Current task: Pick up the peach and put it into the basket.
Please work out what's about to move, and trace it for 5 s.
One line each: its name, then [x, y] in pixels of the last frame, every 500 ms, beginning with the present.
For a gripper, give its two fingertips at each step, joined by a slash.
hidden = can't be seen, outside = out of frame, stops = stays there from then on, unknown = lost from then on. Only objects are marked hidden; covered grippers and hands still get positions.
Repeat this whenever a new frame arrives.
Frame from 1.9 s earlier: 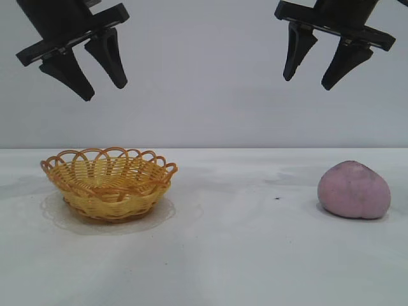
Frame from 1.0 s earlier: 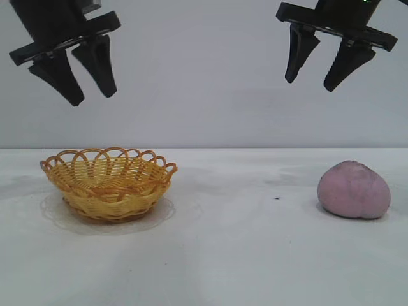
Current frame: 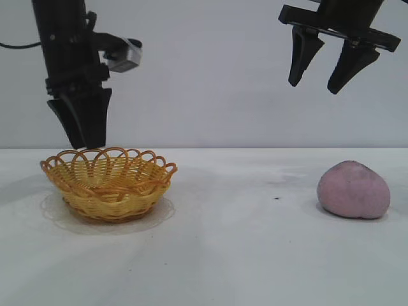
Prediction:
yellow wicker basket: [109, 185] [116, 183] [153, 169] [190, 168] [203, 174] [202, 182] stops
left gripper: [80, 147]/[96, 147] [83, 161]/[92, 160] [97, 148]/[103, 146] [120, 164]/[130, 156] [121, 171]/[144, 155] [106, 164]/[146, 142] [36, 133]/[72, 132] outside outside outside outside

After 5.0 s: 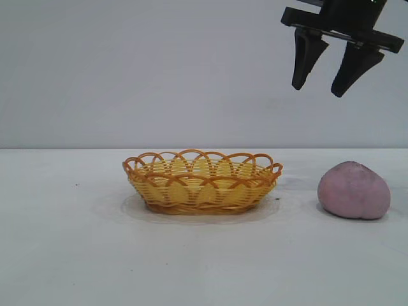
pink peach: [354, 191] [354, 191] [354, 191] [354, 191] [354, 191] [354, 191] [354, 191] [353, 180] [326, 133] [222, 118] [201, 166]
right gripper: [296, 88]/[337, 96] [300, 90]/[340, 97] [307, 68]/[348, 76] [324, 57]/[367, 65] [341, 83]/[384, 89] [342, 132]/[383, 136] [337, 161]/[373, 164] [345, 167]/[364, 159] [322, 119]/[340, 110] [221, 102]/[238, 94] [197, 145]/[220, 145]

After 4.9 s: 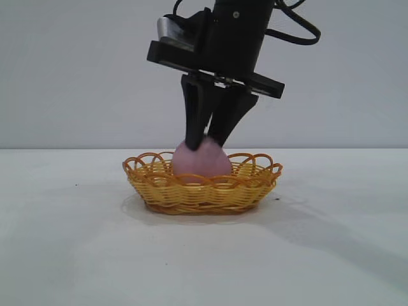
pink peach: [201, 165] [198, 172] [195, 177] stops
right gripper: [193, 148]/[214, 147] [223, 133]/[251, 130] [274, 121]/[312, 118] [336, 106]/[370, 105] [383, 88]/[403, 87] outside outside outside outside outside outside

